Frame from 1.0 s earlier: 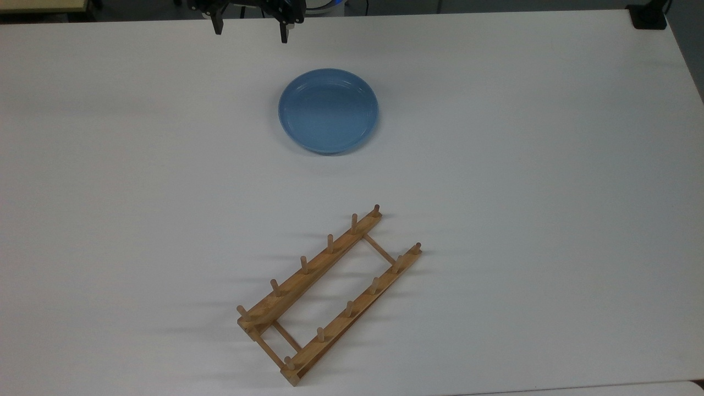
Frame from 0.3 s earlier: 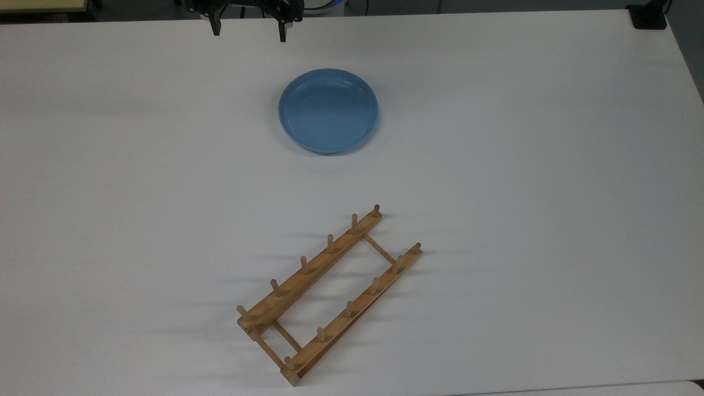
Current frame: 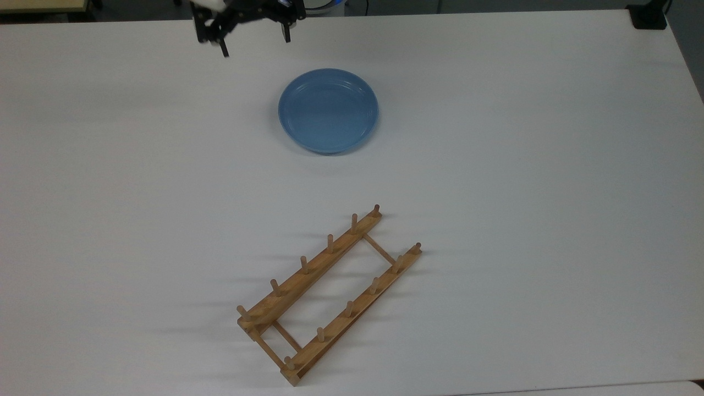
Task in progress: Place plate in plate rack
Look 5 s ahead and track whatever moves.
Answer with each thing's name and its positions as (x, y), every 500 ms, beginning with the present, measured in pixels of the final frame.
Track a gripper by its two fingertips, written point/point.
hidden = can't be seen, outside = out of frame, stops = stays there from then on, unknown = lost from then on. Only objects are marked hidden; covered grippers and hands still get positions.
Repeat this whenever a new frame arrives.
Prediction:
blue plate: (328, 111) (328, 111) (328, 111) (331, 115) (335, 116) (339, 128) (338, 179) (326, 236) (337, 258) (342, 262) (341, 264)
gripper: (226, 41)/(284, 28) (270, 102)/(300, 84) (289, 127)/(301, 119) (291, 123)/(293, 122) (285, 122)/(287, 121) (274, 115)/(276, 115) (264, 148)/(267, 149) (258, 195)/(261, 196) (277, 217)/(279, 219) (279, 223)/(282, 224) (278, 224)/(281, 225)

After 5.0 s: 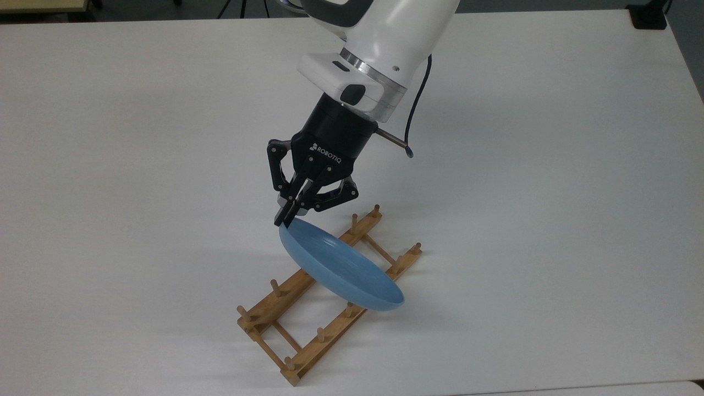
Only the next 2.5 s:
blue plate: (341, 264) (335, 266) (329, 267) (325, 268) stops
gripper: (278, 224)/(281, 225) (274, 221)/(277, 222) (270, 222)/(273, 223) (273, 224)/(284, 229) (260, 205)/(312, 233) (286, 161)/(348, 182)

